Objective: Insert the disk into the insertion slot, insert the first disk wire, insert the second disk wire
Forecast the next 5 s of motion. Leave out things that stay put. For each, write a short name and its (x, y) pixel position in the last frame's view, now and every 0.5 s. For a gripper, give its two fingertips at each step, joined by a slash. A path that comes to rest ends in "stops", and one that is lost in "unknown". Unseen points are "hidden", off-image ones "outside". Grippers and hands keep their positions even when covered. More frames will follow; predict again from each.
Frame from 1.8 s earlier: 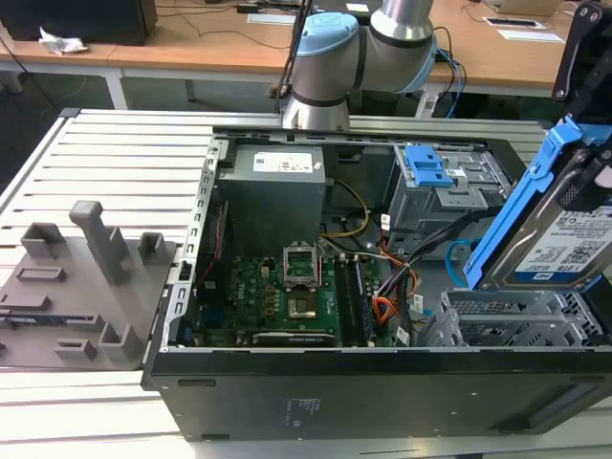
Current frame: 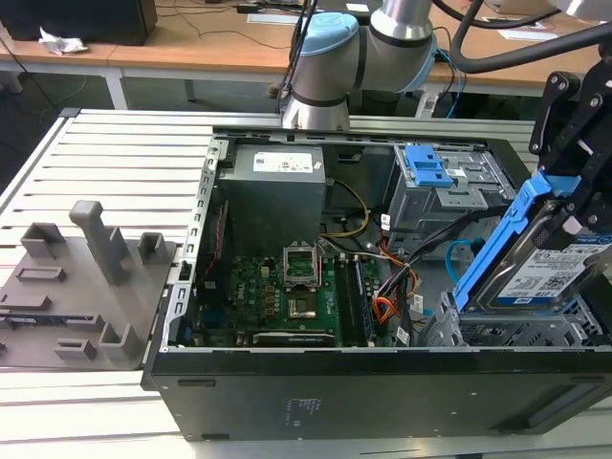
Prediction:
hard disk in blue caddy: (543, 247) (539, 253) (533, 260) (527, 269) (525, 272) (522, 274) (520, 277) (482, 332) stops
gripper: (532, 214)/(548, 238) (527, 216)/(542, 241) (519, 228)/(534, 252) (513, 237)/(526, 261) (509, 243)/(522, 267) (506, 248)/(519, 272) (506, 248)/(519, 272) (505, 244)/(521, 275) (511, 258)/(513, 261) (512, 260)/(512, 260) (507, 269)/(508, 269)

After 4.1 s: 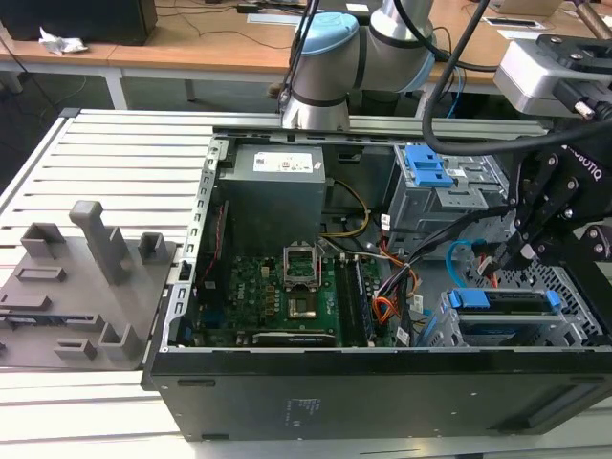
gripper: (512, 259)/(512, 260) (512, 261)/(512, 261) (507, 271)/(507, 272) (504, 279)/(504, 280) (500, 286)/(501, 286) (500, 286)/(501, 287) (512, 286)/(512, 286) (537, 285)/(538, 285) (554, 275)/(554, 275) (561, 267)/(561, 267) (562, 266)/(562, 266)

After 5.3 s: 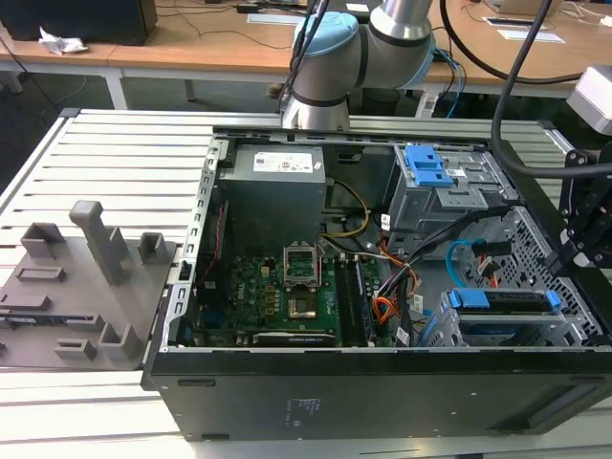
gripper: (562, 266)/(562, 266) (559, 261)/(565, 271) (554, 253)/(571, 279) (547, 241)/(564, 268) (532, 227)/(547, 251) (508, 223)/(521, 246) (497, 228)/(510, 250) (495, 235)/(508, 257) (494, 237)/(507, 258) (498, 244)/(502, 252) (500, 246)/(503, 250)

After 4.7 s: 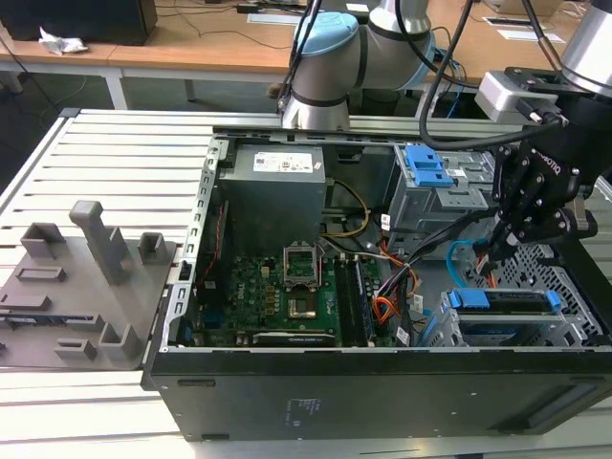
red and orange power wire with black plug: (488, 264) (491, 265) (493, 266) (496, 269) (498, 272) (499, 274) (500, 275) (501, 277) (503, 278) stops
gripper: (499, 246)/(501, 250) (505, 246)/(508, 250) (508, 250)/(511, 255) (512, 257)/(515, 261) (515, 262)/(518, 267) (517, 267)/(520, 272) (516, 269)/(519, 274) (520, 277)/(523, 283) (523, 279)/(526, 284) (525, 282)/(528, 287) (527, 285)/(530, 291)

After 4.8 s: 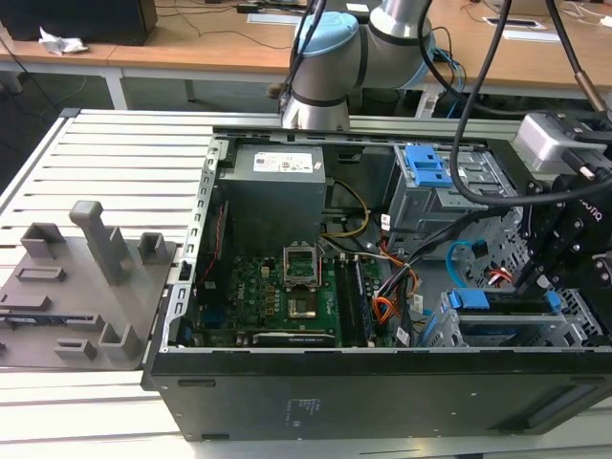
gripper: (527, 284)/(530, 289) (528, 286)/(531, 292) (527, 289)/(530, 294) (526, 289)/(529, 295) (535, 273)/(542, 284) (548, 258)/(556, 269) (550, 255)/(558, 266) (554, 259)/(555, 261) (554, 260)/(555, 260) (551, 263)/(551, 264) (542, 267)/(543, 268)

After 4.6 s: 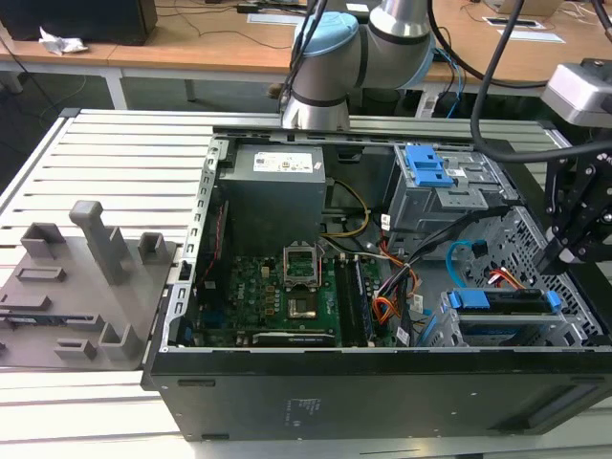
gripper: (550, 264)/(550, 265) (539, 268)/(539, 268) (534, 269)/(534, 270) (533, 269)/(534, 270) (533, 269)/(534, 270) (529, 262)/(538, 277) (523, 253)/(536, 273) (514, 237)/(526, 256) (505, 223)/(517, 240) (493, 223)/(505, 240) (486, 228)/(497, 246)

